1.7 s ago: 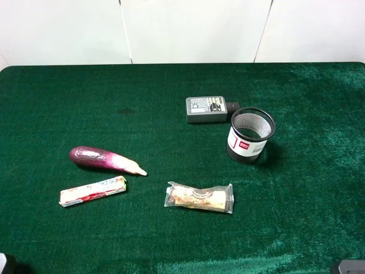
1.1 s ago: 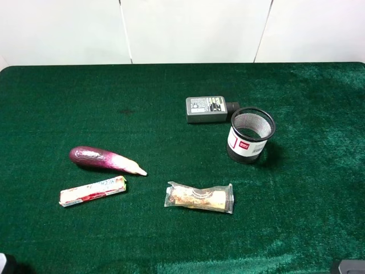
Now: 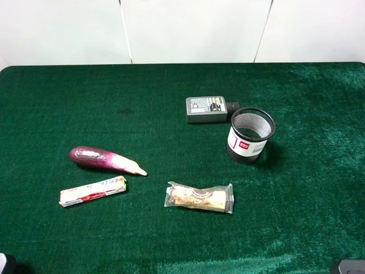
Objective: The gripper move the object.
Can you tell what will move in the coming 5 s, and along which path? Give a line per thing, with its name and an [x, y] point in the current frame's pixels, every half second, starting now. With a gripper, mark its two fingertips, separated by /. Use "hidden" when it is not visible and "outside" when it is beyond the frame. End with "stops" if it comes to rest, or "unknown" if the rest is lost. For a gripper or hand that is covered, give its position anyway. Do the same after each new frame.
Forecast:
snack bar in clear wrapper: [200, 197] [200, 197] [200, 197] [200, 197] [200, 197] [200, 197] [200, 197] [200, 197] [201, 195] [202, 192] [205, 188]
black robot gripper: outside outside [327, 153]/[350, 114] [279, 178]/[307, 132] [240, 194]/[259, 148] [216, 206]/[230, 165] [201, 214]/[213, 176] [196, 215]/[207, 180] [199, 208]/[206, 185] [202, 201]/[205, 188] [204, 197]/[207, 184]

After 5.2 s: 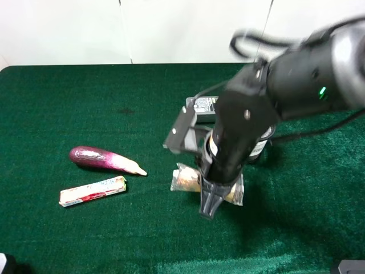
snack bar in clear wrapper: [207, 184] [223, 141] [262, 79] [279, 48] [268, 59] [258, 69] [249, 79] [249, 82] [249, 86] stops
black robot gripper: [205, 195]/[209, 182] [219, 156]/[224, 142] [256, 89]/[261, 78] [273, 56]/[278, 47] [265, 66]/[269, 58] [256, 76]/[260, 68] [249, 86]/[253, 79] [249, 89]/[252, 81] [245, 93]/[253, 80] [257, 76]/[268, 59] [271, 55]/[284, 35]

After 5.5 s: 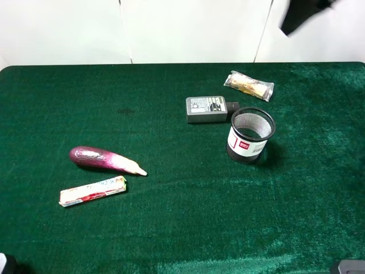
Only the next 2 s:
black robot gripper: [286, 34]/[300, 13] [336, 120]/[351, 88] [352, 179]/[364, 140] outside outside

